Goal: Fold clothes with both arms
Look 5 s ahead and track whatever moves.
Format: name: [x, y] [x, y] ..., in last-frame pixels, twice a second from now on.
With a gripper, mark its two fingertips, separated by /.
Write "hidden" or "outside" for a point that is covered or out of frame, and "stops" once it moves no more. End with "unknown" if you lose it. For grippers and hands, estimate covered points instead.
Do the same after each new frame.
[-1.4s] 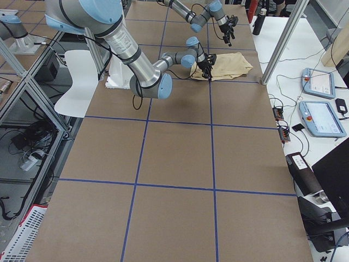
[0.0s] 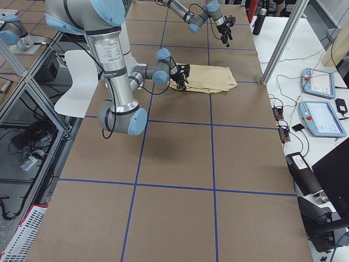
robot's right gripper: [185, 89]/[185, 89] [186, 76]/[185, 82] [184, 76]/[183, 84] [181, 79]/[181, 86] [182, 80]/[183, 86] [183, 81]/[184, 87] [181, 82]/[181, 88] [180, 84]/[181, 90] [178, 90]/[179, 96] [180, 89]/[181, 95] [190, 80]/[191, 87]

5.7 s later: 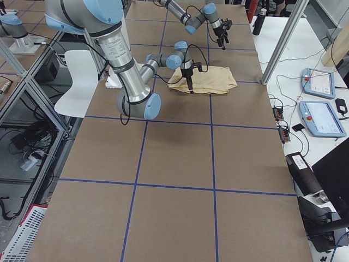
robot's left gripper: [227, 44]/[224, 50] [227, 44]/[224, 51] [227, 44]/[224, 51] [210, 49]/[207, 53] [189, 54]/[186, 57] [181, 60]/[180, 64] [179, 65]/[178, 67] stops
robot's right gripper: [191, 88]/[192, 94] [193, 92]/[194, 98] [194, 91]/[195, 97] [192, 81]/[192, 90] [187, 81]/[186, 91] [186, 80]/[185, 91] [186, 80]/[185, 91] stops

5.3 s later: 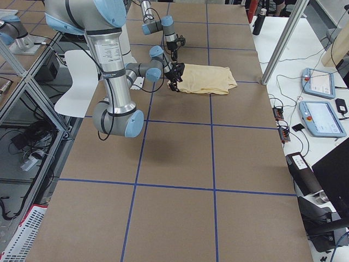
pale yellow shirt: [202, 79] [202, 79] [202, 79] [202, 79] [202, 79] [202, 79] [202, 79] [202, 79] [201, 78] [194, 77] [193, 76]
robot's left gripper: [177, 66]/[177, 66] [176, 66]/[176, 66] [176, 66]/[176, 66] [175, 66]/[175, 66] [175, 66]/[175, 66] [175, 66]/[175, 66] [175, 66]/[175, 66] [175, 66]/[175, 66] [175, 65]/[175, 65] [166, 60]/[166, 60] [158, 55]/[158, 55]
robot's right gripper: [182, 82]/[179, 92] [182, 86]/[180, 92] [185, 84]/[183, 89] [186, 86]/[185, 91] [185, 87]/[184, 91] [185, 88]/[184, 92] [185, 89]/[184, 92] [185, 90]/[185, 91] [185, 89]/[185, 89] [178, 85]/[178, 85] [172, 84]/[172, 84]

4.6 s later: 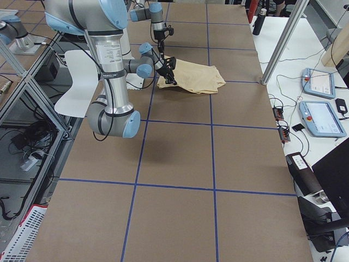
pale yellow shirt: [193, 76] [193, 76] [194, 76] [197, 76] [201, 76] [203, 76] stops
robot's left gripper: [163, 59]/[163, 59] [159, 55]/[158, 55] [168, 52]/[168, 52] [186, 48]/[186, 48] [206, 55]/[206, 55] [216, 59]/[216, 60] [219, 47]/[215, 53] [220, 38]/[214, 44] stops
robot's right gripper: [176, 85]/[176, 85] [173, 85]/[173, 85] [182, 81]/[182, 81] [193, 80]/[193, 80] [200, 85]/[200, 85] [202, 88]/[202, 89] [202, 73]/[202, 80] [199, 61]/[196, 68] [199, 65]/[197, 70] [201, 70]/[199, 74] [204, 70]/[202, 75]

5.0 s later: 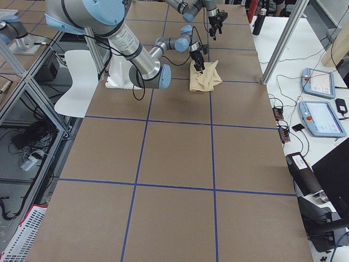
robot's left gripper: [220, 35]/[215, 41] [220, 35]/[215, 41] [220, 35]/[215, 41] [219, 33]/[214, 39] [211, 22]/[205, 28] [209, 2]/[202, 9] outside outside outside outside outside
robot's right gripper: [204, 70]/[202, 75] [215, 75]/[215, 79] [227, 71]/[228, 75] [219, 68]/[220, 76] [212, 76]/[213, 86] [208, 107]/[213, 118] [185, 149]/[190, 166] [164, 174]/[165, 194] [171, 168]/[172, 188] [172, 165]/[173, 184] [170, 168]/[171, 187]

